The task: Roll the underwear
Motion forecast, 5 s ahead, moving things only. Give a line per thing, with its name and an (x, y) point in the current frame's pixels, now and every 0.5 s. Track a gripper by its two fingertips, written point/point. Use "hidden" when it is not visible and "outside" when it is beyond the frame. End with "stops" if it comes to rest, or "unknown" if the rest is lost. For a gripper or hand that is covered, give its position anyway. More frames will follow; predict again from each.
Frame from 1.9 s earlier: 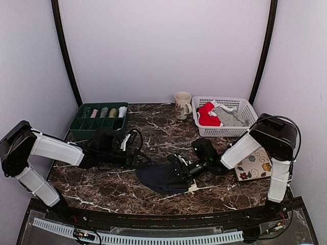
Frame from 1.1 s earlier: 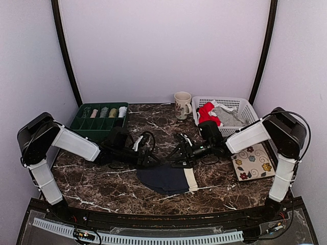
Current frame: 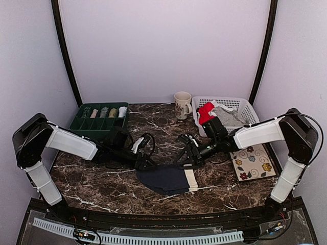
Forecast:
navy underwear with cream waistband: (167, 179) (161, 178) (161, 178) (161, 178) (160, 179) (159, 182) (157, 182) (154, 183) stops
robot's left gripper: (151, 166)/(156, 167) (136, 174)/(141, 175) (146, 166)/(149, 176) (161, 185)/(161, 196) (162, 191)/(161, 196) (159, 196)/(159, 197) (157, 202)/(157, 203) (156, 192)/(156, 193) (151, 177)/(151, 178) stops
robot's right gripper: (174, 164)/(180, 168) (175, 172)/(181, 173) (170, 171)/(173, 171) (174, 185)/(176, 185) (175, 186)/(176, 186) (176, 191)/(178, 191) (167, 181)/(169, 181) (166, 185)/(168, 184) (167, 186)/(170, 185) (179, 175)/(183, 167) (181, 191)/(182, 175)

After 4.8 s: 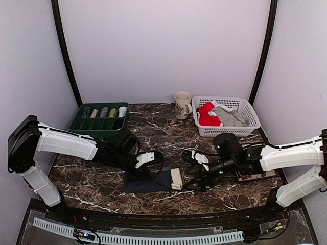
robot's left gripper: (152, 179)/(152, 179) (152, 179)/(153, 180) (152, 178)/(152, 179) (151, 176)/(151, 177) (150, 174)/(150, 175) (150, 174)/(150, 175) (150, 174)/(150, 174) (150, 173)/(150, 174) (150, 174)/(150, 174) (150, 173)/(150, 174) (148, 170)/(148, 171)
robot's right gripper: (184, 188)/(185, 173) (178, 197)/(178, 181) (177, 190)/(177, 183) (175, 172)/(176, 166) (181, 170)/(183, 164) (180, 170)/(182, 164) (179, 187)/(181, 167) (176, 189)/(178, 175) (172, 179)/(172, 175) (173, 181)/(174, 177) (174, 169)/(174, 169)

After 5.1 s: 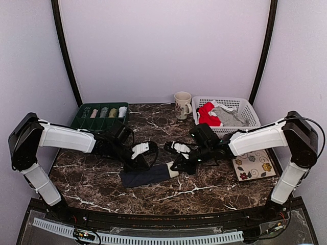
navy underwear with cream waistband: (149, 175) (147, 172) (154, 182) (155, 186) stops
robot's left gripper: (148, 168)/(148, 169) (148, 167)/(148, 168) (155, 175)/(155, 176) (156, 181)/(156, 182) (154, 182)/(154, 183) (153, 181)/(153, 182) (150, 177)/(150, 177) (145, 170)/(147, 176) (132, 183)/(137, 187) (137, 185)/(140, 187) (140, 184)/(140, 185)
robot's right gripper: (172, 168)/(172, 168) (169, 166)/(170, 165) (178, 180)/(178, 179) (180, 186)/(180, 186) (178, 179)/(178, 178) (180, 181)/(180, 181) stops

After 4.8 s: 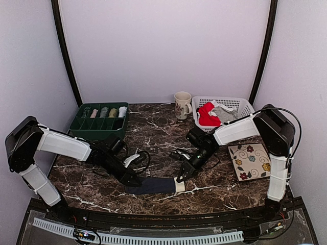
navy underwear with cream waistband: (154, 185) (156, 185) (157, 184) (157, 182) (160, 177) (162, 176) (163, 175) (163, 175) (164, 175) (165, 173) (166, 172)
robot's left gripper: (140, 185)/(140, 185) (140, 185)/(140, 185) (140, 185)/(140, 185) (140, 185)/(141, 185) (137, 173)/(142, 176) (124, 136)/(138, 145) (125, 125)/(139, 129) (156, 170)/(166, 170) (162, 179)/(171, 177) (153, 174)/(163, 173) (143, 168)/(150, 170)
robot's right gripper: (179, 181)/(179, 181) (179, 181)/(180, 181) (181, 177)/(181, 177) (178, 172)/(183, 171) (183, 162)/(192, 161) (185, 143)/(199, 139) (193, 110)/(205, 112) (177, 149)/(183, 156) (173, 163)/(181, 172) (175, 156)/(183, 164) (174, 139)/(180, 140)

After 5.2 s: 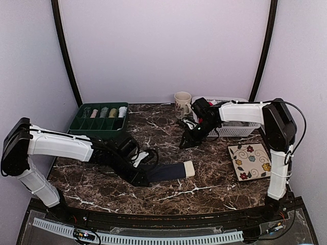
navy underwear with cream waistband: (166, 172) (167, 173) (162, 176) (159, 177) stops
robot's left gripper: (145, 183)/(148, 185) (143, 180)/(146, 181) (147, 161)/(151, 163) (138, 159)/(147, 164) (128, 163)/(138, 174) (136, 171)/(141, 187) (148, 191)/(148, 205) (159, 190)/(158, 203) (160, 196)/(160, 198) (158, 193)/(159, 195) (159, 192)/(159, 194)
robot's right gripper: (180, 148)/(184, 148) (182, 166)/(183, 165) (170, 188)/(171, 187) (174, 189)/(178, 188) (153, 173)/(159, 173) (157, 191)/(159, 191) (162, 191)/(163, 191) (163, 192)/(164, 192) (163, 192)/(164, 192) (167, 184)/(171, 182) (181, 183)/(186, 171)

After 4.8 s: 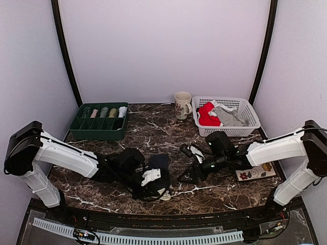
robot's left gripper: (158, 193)/(158, 195) (160, 190)/(160, 191) (160, 190)/(160, 190) (160, 190)/(160, 190) (148, 173)/(149, 177) (137, 168)/(140, 177) (149, 189)/(150, 201) (157, 189)/(157, 200) (158, 194)/(158, 196) stops
robot's right gripper: (178, 180)/(184, 173) (175, 192)/(179, 176) (163, 196)/(165, 180) (162, 194)/(162, 189) (160, 194)/(160, 192) (159, 193)/(159, 192) (159, 193)/(159, 193) (159, 193)/(160, 193) (161, 191)/(163, 190) (176, 189)/(180, 182) (172, 199)/(173, 188)

